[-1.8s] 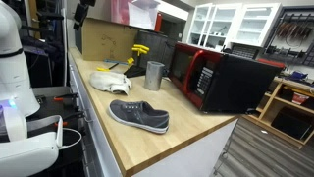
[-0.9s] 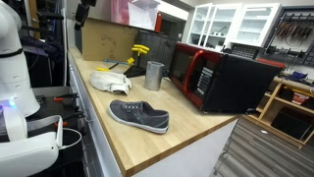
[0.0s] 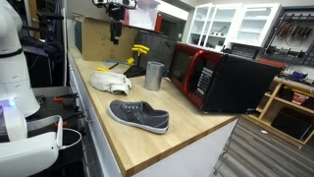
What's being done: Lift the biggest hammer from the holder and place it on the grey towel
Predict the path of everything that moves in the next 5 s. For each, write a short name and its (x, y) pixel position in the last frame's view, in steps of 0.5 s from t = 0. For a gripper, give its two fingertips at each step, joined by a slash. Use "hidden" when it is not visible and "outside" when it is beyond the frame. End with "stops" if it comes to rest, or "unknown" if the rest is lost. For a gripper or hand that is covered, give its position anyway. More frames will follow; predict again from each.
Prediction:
gripper: (116, 44)/(113, 41) (136, 52)/(129, 49) (141, 57)/(131, 54) (142, 55)/(131, 53) (147, 55)/(136, 53) (149, 53)/(137, 51) (146, 53)/(135, 51) (144, 48)/(133, 46) (145, 45)/(133, 43) (146, 44)/(135, 42) (146, 47)/(135, 44)

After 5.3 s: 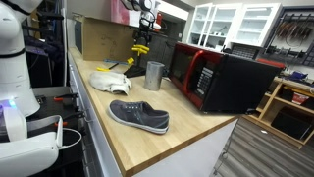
large yellow T-handle hex key: (140, 56) (140, 56) (140, 56) (140, 56) (141, 56) (140, 54) (140, 52) (142, 48) (145, 43) (142, 35) (134, 30)
gripper: (145, 47)/(136, 45) (146, 47)/(137, 45) (145, 50)/(139, 48) (142, 49)/(140, 48) (142, 49)/(140, 48) (142, 46)/(140, 46) (141, 44)/(139, 44) (142, 42)/(140, 42) (146, 35)/(143, 35) (143, 26)/(140, 26) (136, 23)/(134, 22)

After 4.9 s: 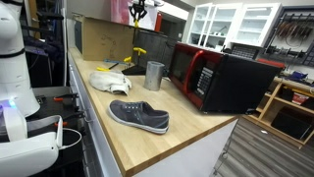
large yellow T-handle hex key: (135, 30) (126, 30) (118, 30) (110, 34) (107, 42) (108, 51) (111, 59) (111, 62) (110, 64) (110, 68) (110, 73)
gripper: (137, 23)/(134, 22) (130, 22)/(128, 21) (123, 25)/(120, 23) (116, 29)/(113, 26) (113, 39)/(111, 36) (116, 47)/(113, 44) (120, 56)/(117, 52) (120, 58)/(118, 54) (118, 60)/(116, 56) (120, 61)/(115, 52) (129, 52)/(119, 40)

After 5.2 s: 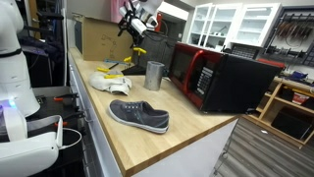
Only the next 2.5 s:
gripper: (131, 48)/(120, 37) (136, 41)/(122, 34) (141, 38)/(127, 34) (141, 37)/(129, 34) (139, 37)/(129, 34) (138, 36)/(128, 34)

